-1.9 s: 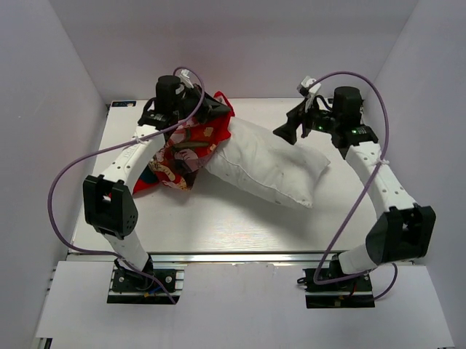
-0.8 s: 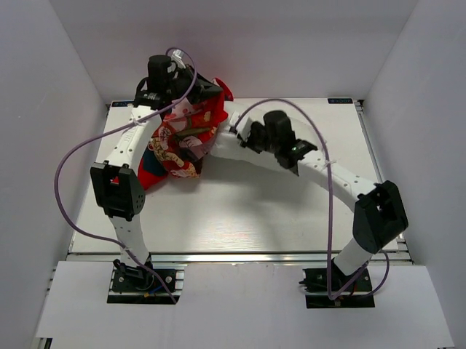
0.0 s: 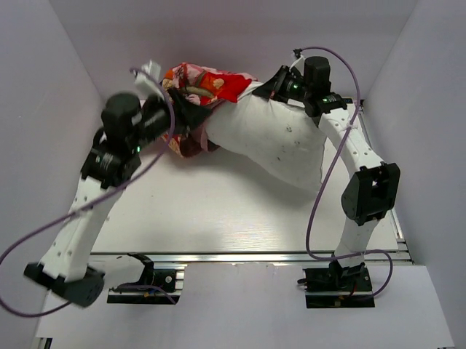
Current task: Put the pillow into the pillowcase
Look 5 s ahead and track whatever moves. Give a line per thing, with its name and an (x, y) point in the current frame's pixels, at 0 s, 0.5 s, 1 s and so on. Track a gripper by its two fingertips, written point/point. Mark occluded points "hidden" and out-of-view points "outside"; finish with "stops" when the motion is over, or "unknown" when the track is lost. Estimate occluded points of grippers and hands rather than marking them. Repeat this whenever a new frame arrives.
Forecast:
white pillow: (264, 131) (267, 133) (268, 135) (269, 135) (270, 136) (270, 137) (290, 111) (287, 124) (265, 172) (261, 180) (258, 180)
red patterned pillowcase: (195, 103) (198, 96) (199, 93) (199, 93) (202, 94) (202, 94) (225, 78) (218, 79) (211, 114) (211, 119) (211, 118)
robot's left gripper: (200, 109)/(210, 107) (199, 150)/(214, 148) (196, 125)/(209, 123) (201, 133)/(214, 133) (209, 125)/(220, 125) (215, 124)/(215, 124) (276, 76)/(276, 76) (247, 110)/(247, 110) (225, 166)/(225, 166) (218, 162)/(218, 162) (216, 158)/(216, 158)
robot's right gripper: (253, 92)/(253, 92) (260, 88)/(260, 88) (259, 93)/(259, 93) (260, 93)/(260, 93) (261, 95)/(261, 95) (261, 94)/(261, 94) (278, 54)/(278, 54) (266, 63)/(266, 63) (246, 158)/(255, 145) (287, 180)/(295, 155) (300, 222)/(295, 196)

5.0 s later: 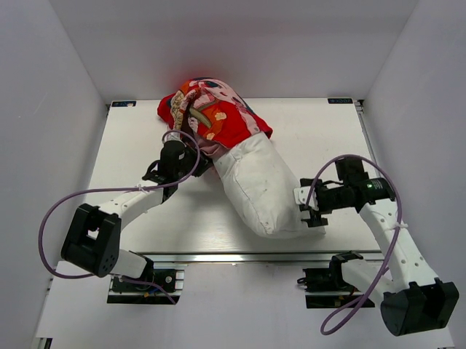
white pillow: (258, 180) (250, 175) (233, 133) (221, 107) (222, 135) (219, 142) (210, 134) (211, 132) (214, 129) (217, 127) (218, 127)
red patterned pillowcase: (211, 119) (211, 114) (222, 125) (241, 148) (260, 172) (269, 171) (271, 170) stops
robot's left gripper: (216, 158)/(216, 158) (216, 159)/(216, 159) (210, 126)/(210, 126) (210, 91)/(210, 91) (212, 139)/(212, 139) (212, 138)/(212, 138) (211, 136)/(211, 136) (212, 136)/(212, 136) (214, 130)/(214, 130) stops
robot's right gripper: (300, 219)/(296, 193) (274, 202)/(274, 202) (252, 110)/(252, 110) (221, 51)/(221, 51) (205, 86)/(205, 86) (202, 143)/(205, 132) (244, 121)/(254, 106) (249, 119)/(262, 111) (256, 130)/(272, 119) (226, 70)/(243, 59) (185, 118)/(200, 110)

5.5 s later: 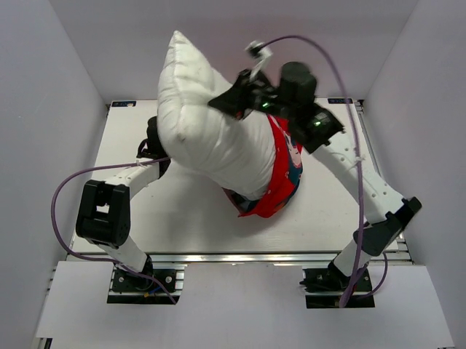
white pillow: (220, 127) (277, 106) stops
red patterned pillowcase: (271, 167) (257, 164) stops
robot's left gripper: (214, 129)/(214, 129) (216, 119)/(217, 116) (206, 124)/(212, 116) (222, 155)/(231, 152) (221, 152)/(229, 149) (225, 152)/(230, 150) (233, 149)/(240, 147) (234, 157)/(237, 157) (236, 156)/(236, 156) (228, 134)/(228, 134) (225, 147)/(225, 147)
robot's right gripper: (211, 101)/(211, 101) (315, 68)/(315, 68) (312, 75)/(312, 75) (312, 78)/(312, 78) (313, 79)/(313, 79) (313, 79)/(313, 79) stops

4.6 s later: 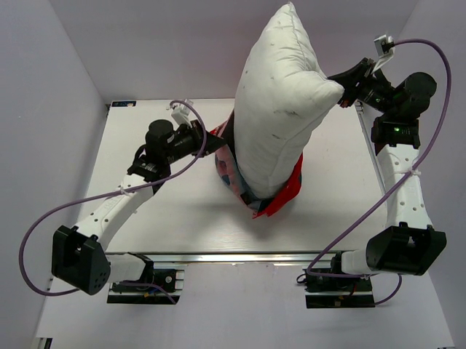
white pillow: (280, 108) (280, 108) (280, 108) (280, 108) (280, 108) (280, 108) (243, 116) (236, 120) (229, 112) (224, 112) (223, 113)
red patterned pillowcase: (258, 167) (258, 167) (258, 167) (258, 167) (258, 167) (258, 167) (265, 169) (265, 171) (266, 167) stops
robot's left gripper: (225, 141)/(225, 141) (226, 148)/(226, 148) (218, 156)/(226, 155) (205, 152)/(217, 149) (212, 151)/(224, 150) (222, 151)/(228, 150) (226, 146)/(226, 146) (221, 150)/(221, 150) (221, 146)/(221, 146) stops
robot's right gripper: (314, 82)/(314, 82) (314, 83)/(314, 83) (314, 83)/(314, 83) (314, 83)/(314, 83) (314, 83)/(314, 83) (313, 84)/(313, 84) (263, 96)/(263, 96) (253, 118)/(264, 102) (283, 129)/(299, 118) (282, 113)/(297, 103) (259, 83)/(270, 71)

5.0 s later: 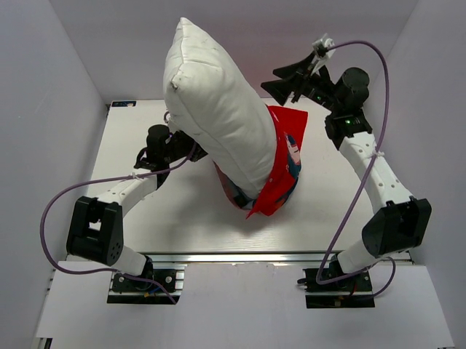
white pillow: (223, 113) (223, 113) (226, 113) (229, 111) (232, 111) (227, 109) (222, 115) (222, 115) (225, 112) (221, 97) (200, 62)
red patterned pillowcase: (267, 164) (271, 160) (274, 158) (280, 161) (279, 160) (276, 157) (274, 159) (274, 160) (272, 159) (265, 151) (244, 133)
robot's left gripper: (219, 146)/(219, 146) (222, 142)/(222, 142) (227, 142)/(227, 142) (221, 129)/(221, 129) (216, 110)/(216, 110) (215, 119)/(215, 119) (214, 125)/(214, 125) (216, 122)/(216, 122) (216, 122)/(216, 122) (215, 103)/(215, 103) (200, 63)/(200, 63)
robot's right gripper: (261, 83)/(272, 72) (230, 72)/(245, 65) (226, 75)/(229, 74) (243, 105)/(243, 105) (257, 122)/(257, 122) (223, 123)/(223, 123) (249, 138)/(255, 123) (281, 144)/(296, 141) (283, 145)/(292, 145) (283, 125)/(283, 125) (292, 44)/(292, 44)

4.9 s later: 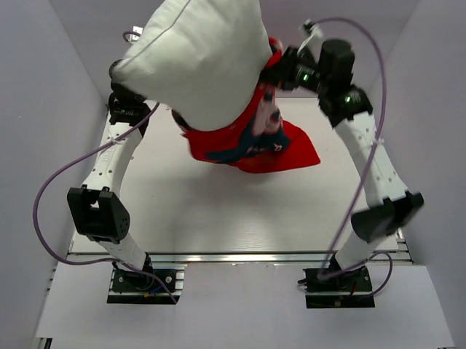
white pillow: (200, 58) (200, 73) (208, 60) (210, 61) (192, 64) (205, 79) (211, 98) (200, 115) (194, 111) (223, 81) (178, 104)
red patterned pillowcase: (248, 131) (235, 140) (258, 163) (257, 168) (224, 159) (228, 165) (232, 171) (236, 173) (239, 171) (226, 157) (221, 179)
robot's left gripper: (202, 59)/(202, 59) (195, 60)/(195, 60) (188, 64)/(188, 64) (185, 65)/(185, 65) (185, 68)/(185, 68) (183, 79)/(183, 79) (189, 132)/(189, 132) (179, 150)/(179, 150) (182, 128)/(182, 128) (190, 86)/(190, 86) (182, 72)/(182, 72)
robot's right gripper: (260, 74)/(260, 74) (228, 103)/(228, 103) (267, 50)/(267, 50) (244, 58)/(244, 58) (210, 108)/(210, 108) (234, 79)/(234, 79) (249, 100)/(249, 100) (275, 130)/(275, 130) (266, 129)/(266, 129) (257, 79)/(257, 79) (223, 142)/(223, 142)

